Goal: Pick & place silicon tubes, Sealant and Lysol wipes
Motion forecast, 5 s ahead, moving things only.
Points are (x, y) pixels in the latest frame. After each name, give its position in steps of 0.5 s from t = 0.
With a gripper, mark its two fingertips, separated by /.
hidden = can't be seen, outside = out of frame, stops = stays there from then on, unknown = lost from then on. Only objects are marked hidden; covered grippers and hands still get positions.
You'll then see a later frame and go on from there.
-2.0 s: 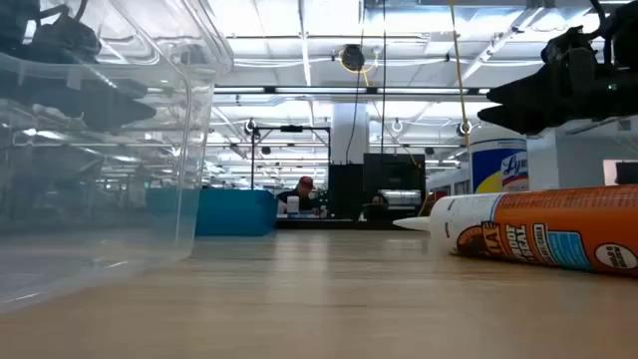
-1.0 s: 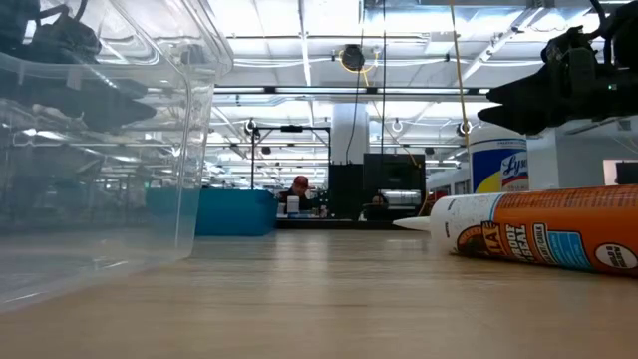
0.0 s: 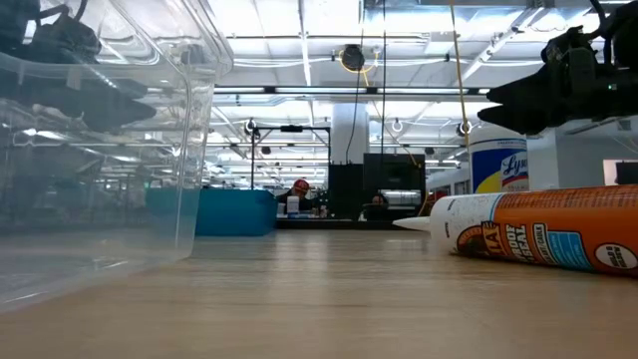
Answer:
robot's right gripper: (490, 111)/(481, 126) (490, 111)/(481, 126) (490, 111)/(481, 126) (490, 111)/(481, 126) (490, 111)/(481, 126) (487, 98)/(481, 125) (481, 93)/(482, 131) (491, 55)/(479, 99) (471, 81)/(471, 100) (506, 141)/(517, 142) (538, 196)/(561, 190)

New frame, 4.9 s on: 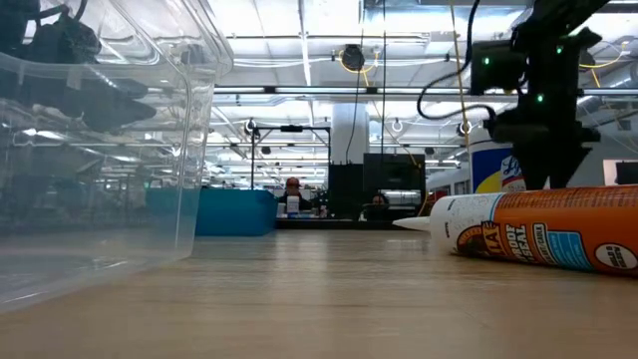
blue and white silicone tube: hidden hidden hidden hidden (453, 183) (429, 158) (399, 123) (382, 96) (376, 49) (373, 39) (373, 36)
blue and white silicone tube: hidden hidden hidden (455, 222) (432, 222) (421, 222) (419, 222) (423, 222) (428, 222) (433, 222) (436, 221)
robot's left gripper: (159, 112)/(149, 93) (159, 112)/(149, 93) (159, 112)/(149, 93) (159, 112)/(149, 93) (159, 112)/(149, 93) (159, 112)/(149, 93) (159, 112)/(149, 93) (159, 112)/(149, 93) (159, 112)/(149, 93) (159, 112)/(149, 93) (162, 86)/(153, 60)
robot's right gripper: (537, 186)/(557, 181) (552, 233)/(577, 227) (555, 235)/(573, 231) (536, 218)/(554, 218) (482, 173)/(498, 183) (449, 139)/(462, 148) (422, 108)/(428, 123) (421, 81)/(419, 98) (423, 46)/(417, 61) (418, 46)/(413, 53) (415, 41)/(409, 51)

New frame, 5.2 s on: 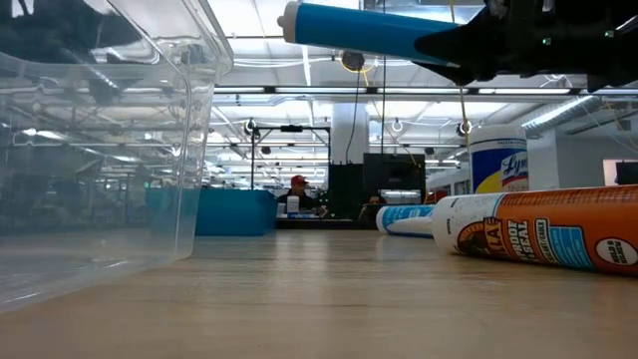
blue and white silicone tube: (373, 34) (349, 26) (325, 19) (317, 13) (311, 13) (307, 16) (301, 12) (280, 7) (254, 2) hidden hidden
robot's left gripper: (162, 63)/(152, 32) (177, 64)/(171, 32) (230, 40)/(222, 10) (257, 15)/outside (258, 6)/outside (262, 9)/outside (261, 1)/outside outside outside outside outside
robot's right gripper: (413, 38)/(408, 49) (396, 44)/(393, 55) (358, 31)/(354, 42) (355, 25)/(351, 37) (355, 28)/(351, 39) (355, 31)/(351, 42) (355, 34)/(351, 45) (357, 26)/(350, 47) stops

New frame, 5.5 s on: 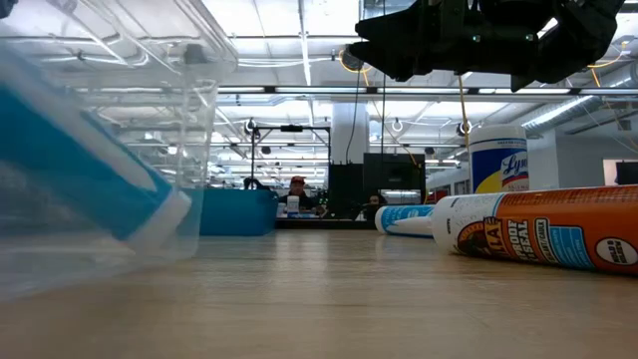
blue and white silicone tube: (72, 158) (74, 204) (75, 216) stops
blue and white silicone tube: (437, 221) (437, 221) (437, 221) (437, 221) (437, 221) (433, 222) (426, 222) (421, 222) (421, 222) (405, 222) (385, 221)
robot's left gripper: outside outside outside (204, 41)/(199, 28) (212, 54)/(212, 47) (212, 56)/(213, 50) (211, 62)/(211, 57) (211, 62)/(212, 57) (211, 62)/(212, 57) (212, 63)/(215, 58) (214, 69)/(220, 64)
robot's right gripper: (356, 27)/(350, 46) (356, 28)/(350, 48) (370, 101)/(379, 111) (486, 150)/(509, 143) (563, 182)/(587, 169) (606, 192)/(607, 192) (499, 210)/(499, 210) (415, 159)/(416, 160) (425, 161)/(429, 169) (440, 218)/(446, 215) (434, 229)/(433, 218)

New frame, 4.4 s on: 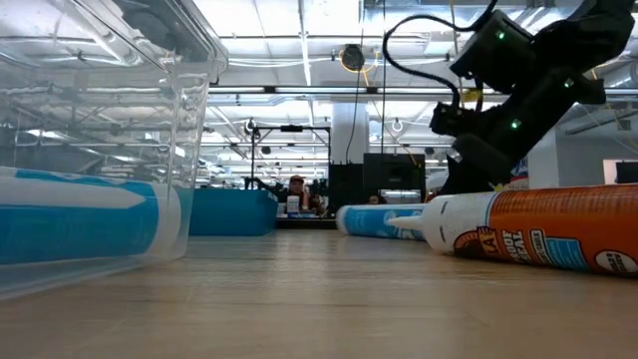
blue and white silicone tube: (409, 222) (385, 221) (386, 221) (373, 212) (339, 154) (320, 91) (324, 55) (333, 26) (336, 20) (340, 17) (344, 15)
robot's left gripper: (212, 62)/(215, 57) (214, 68)/(220, 64) (214, 70)/(218, 64) (214, 70)/(218, 64) (214, 70)/(218, 64) (215, 69)/(219, 62) (272, 21)/(277, 3) (312, 5)/outside outside outside outside
robot's right gripper: (437, 212)/(444, 211) (438, 231)/(438, 222) (431, 228)/(429, 221) (416, 216)/(414, 210) (375, 163)/(373, 162) (353, 106)/(353, 105) (350, 51)/(349, 54) stops

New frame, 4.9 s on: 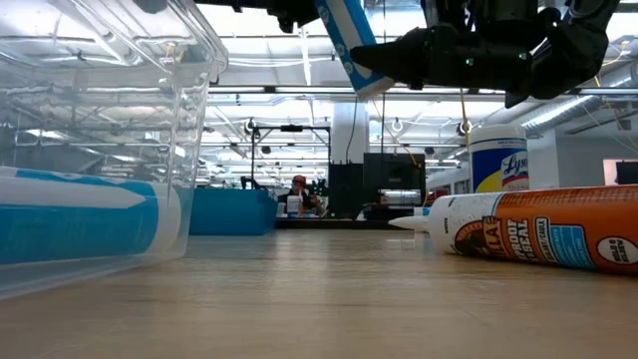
blue and white silicone tube: (344, 15) (344, 16) (344, 18) (344, 20) (335, 21) (319, 22) (254, 8) (73, 9) (5, 13) hidden hidden
robot's right gripper: (351, 49)/(348, 53) (351, 50)/(348, 53) (351, 52)/(348, 56) (351, 53)/(348, 57) (350, 59)/(348, 62) (350, 62)/(348, 65) (348, 63)/(349, 68) (348, 63)/(349, 68) (348, 65)/(349, 69) stops

